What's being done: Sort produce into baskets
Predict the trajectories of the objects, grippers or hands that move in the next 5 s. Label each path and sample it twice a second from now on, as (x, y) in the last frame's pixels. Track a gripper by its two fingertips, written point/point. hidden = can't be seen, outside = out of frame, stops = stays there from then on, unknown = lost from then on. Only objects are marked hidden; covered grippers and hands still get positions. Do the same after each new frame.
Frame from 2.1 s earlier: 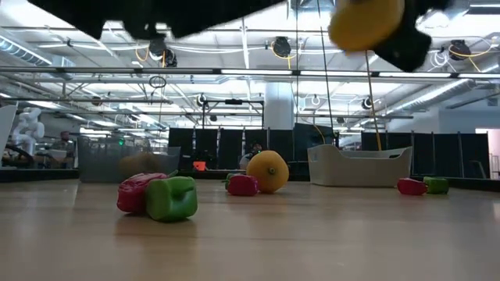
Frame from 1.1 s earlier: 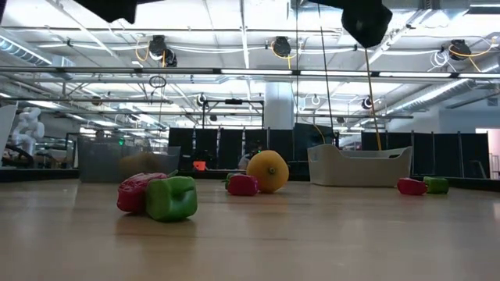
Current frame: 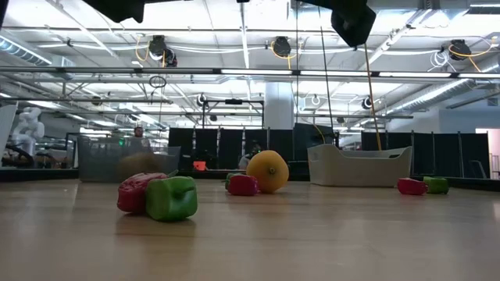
yellow lemon: hidden (303, 0) (252, 2) (186, 73) (141, 123) (127, 140) (113, 158) (107, 166) stops
robot's left gripper: outside outside outside (178, 83)/(174, 93) (144, 124)/(145, 132) (130, 134)/(129, 139) (122, 134)/(118, 142) (164, 103)/(170, 97) (214, 67)/(210, 45) (235, 68)/(233, 45) (243, 76)/(240, 52)
robot's right gripper: outside outside outside/(284, 9) outside/(289, 31) outside/(290, 43) (289, 2)/(291, 47) (292, 8)/(293, 52) outside/(299, 43) outside/(335, 25) outside/(366, 24) outside/(497, 89)

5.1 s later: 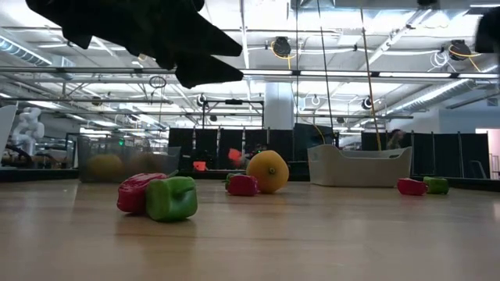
yellow lemon: hidden hidden hidden hidden hidden hidden hidden hidden (328, 105) (245, 104) (162, 103)
robot's left gripper: (243, 76)/(240, 51) (244, 73)/(242, 48) (244, 74)/(241, 48) (244, 74)/(241, 48) (243, 74)/(241, 49) (243, 75)/(241, 49) (243, 75)/(241, 49) (231, 68)/(230, 48) (217, 52)/(213, 38) (183, 85)/(190, 84) (165, 94)/(176, 95)
robot's right gripper: outside outside outside outside outside outside outside (462, 100)/(472, 99) (281, 99)/(292, 105) (197, 59)/(208, 70) (158, 96)/(169, 104)

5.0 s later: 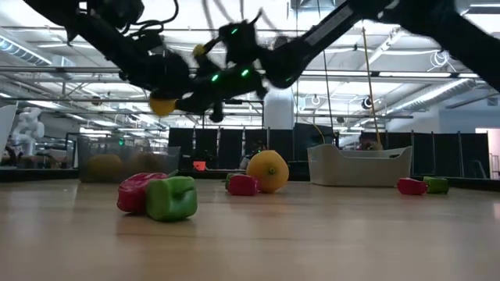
yellow lemon: (162, 103) (157, 123) (163, 142) (161, 161) (160, 165) stops
robot's left gripper: (165, 94)/(176, 95) (149, 100)/(162, 105) (139, 107)/(153, 113) (141, 108)/(154, 113) (157, 114)/(169, 107) (219, 95)/(218, 81) (273, 130)/(287, 119) (256, 134)/(269, 130) (254, 139)/(277, 130) (257, 155)/(282, 147) (259, 151)/(277, 141)
robot's right gripper: (158, 96)/(169, 104) (153, 117)/(166, 123) (156, 134)/(173, 140) (156, 123)/(175, 132) (262, 95)/(274, 97) (351, 13)/(362, 22) (453, 63)/(470, 67) (461, 67)/(481, 74) (459, 66)/(480, 75) (451, 74)/(465, 74) (388, 63)/(410, 64)

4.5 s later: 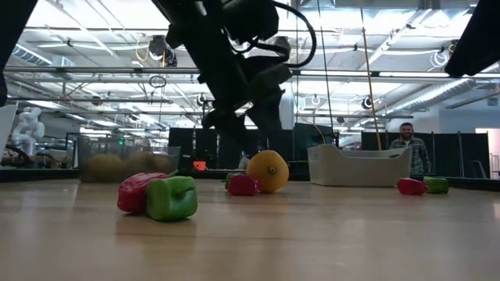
large orange: (267, 172) (267, 172) (267, 172) (267, 172) (272, 172) (277, 172) (281, 172) (283, 164) (274, 118) (245, 65) (242, 43)
dark green toy pepper: (237, 183) (237, 183) (237, 183) (237, 183) (231, 183) (226, 184) (221, 185) stops
robot's left gripper: (257, 155)/(282, 147) (259, 151)/(277, 141) (200, 82)/(213, 78) (187, 96)/(199, 93) (200, 87)/(212, 78) (198, 89)/(209, 79) (199, 89)/(210, 77) (199, 89)/(210, 77) (196, 95)/(207, 85) (197, 100)/(204, 91) (210, 111)/(192, 103)
robot's right gripper: (451, 74)/(465, 74) (388, 63)/(410, 64) (291, 99)/(319, 100) (248, 115)/(279, 122) (245, 167)/(277, 169) (251, 190)/(285, 187) (257, 196)/(286, 193) (258, 194)/(285, 190) (248, 132)/(271, 136) (213, 73)/(234, 90) (190, 33)/(210, 64)

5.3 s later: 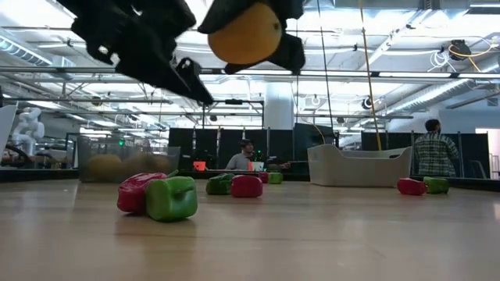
large orange: (245, 33) (259, 20) (256, 7) (241, 0) hidden hidden hidden hidden (151, 71) (141, 118) (131, 141)
robot's left gripper: (213, 102)/(188, 92) (232, 73)/(206, 73) (201, 13)/(171, 11) outside outside outside outside outside (162, 74)/(156, 86) (139, 122)/(142, 129) (135, 131)/(139, 137)
robot's right gripper: (207, 35)/(226, 69) (231, 34)/(247, 71) outside/(229, 37) outside outside outside outside outside outside/(246, 11) outside/(267, 13) outside/(266, 11)

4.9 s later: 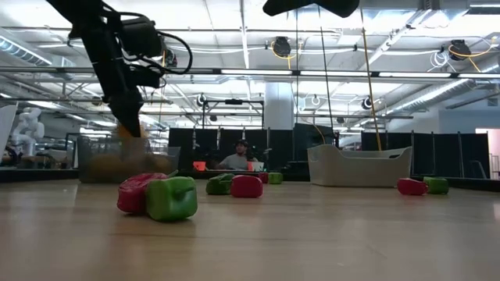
large orange: (131, 137) (131, 163) stops
red toy pepper: (246, 187) (246, 187) (246, 187) (246, 187) (246, 187) (246, 187) (246, 187) (246, 187) (245, 185) (223, 159) (202, 134)
dark green toy pepper: (221, 185) (221, 185) (221, 185) (221, 185) (221, 185) (221, 185) (221, 185) (221, 185) (220, 183) (197, 154) (177, 127)
robot's left gripper: (135, 131)/(139, 137) (147, 130)/(151, 133) (191, 94)/(190, 87) (228, 86)/(220, 76) (247, 131)/(234, 135) (228, 161)/(226, 169) (224, 186)/(220, 201) (225, 188)/(221, 203) (223, 194)/(220, 203) (204, 196)/(201, 202) (188, 128)/(182, 128)
robot's right gripper: outside/(266, 11) outside/(267, 8) (342, 14)/(331, 56) outside/(477, 41) outside/(470, 70) (444, 154)/(427, 124) (422, 154)/(413, 127) (388, 130)/(386, 112) stops

